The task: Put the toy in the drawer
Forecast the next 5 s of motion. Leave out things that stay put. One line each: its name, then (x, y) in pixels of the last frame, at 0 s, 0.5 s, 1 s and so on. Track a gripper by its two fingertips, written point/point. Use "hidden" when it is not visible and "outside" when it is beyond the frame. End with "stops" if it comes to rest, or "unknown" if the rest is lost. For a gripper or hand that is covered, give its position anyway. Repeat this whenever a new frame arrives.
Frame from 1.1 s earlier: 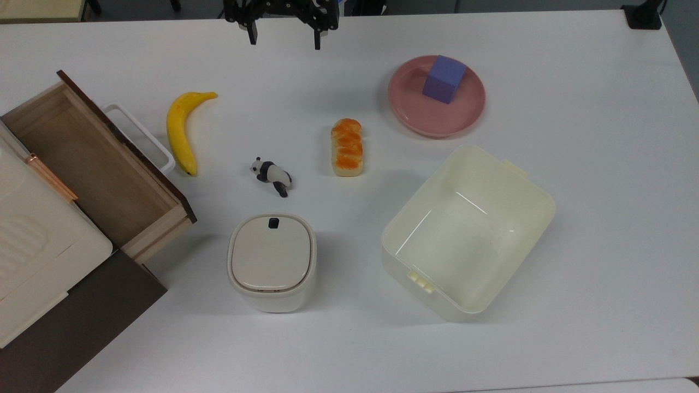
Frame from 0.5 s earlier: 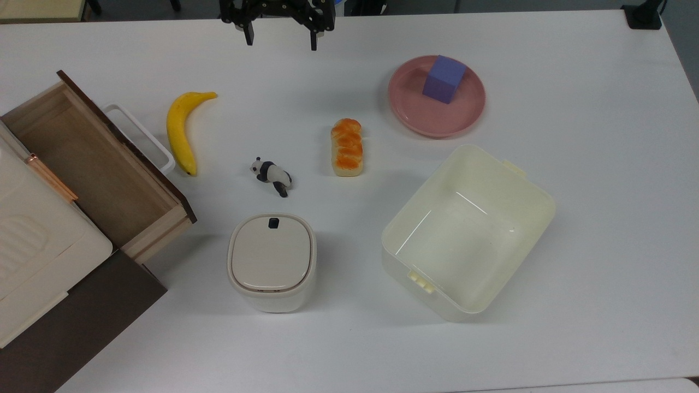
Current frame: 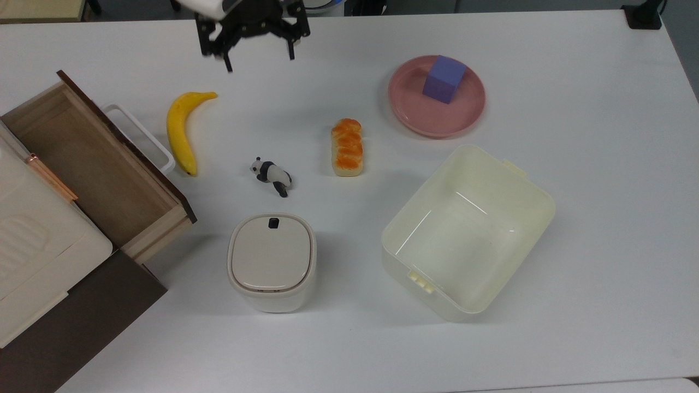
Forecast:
panda toy: (273, 176) (273, 176) (272, 177) (269, 179) (262, 165) (199, 123) (100, 139) (57, 156) (46, 170) (59, 172) (61, 170)
gripper: (232, 67)/(289, 56) (229, 130)/(271, 105) (245, 174)/(277, 146) (259, 189)/(273, 175) (248, 176)/(263, 163) (179, 128)/(201, 118) (86, 144)/(113, 138) (61, 148)/(100, 141) (110, 159)/(158, 156) (192, 138)/(252, 139) (261, 82)/(320, 85)

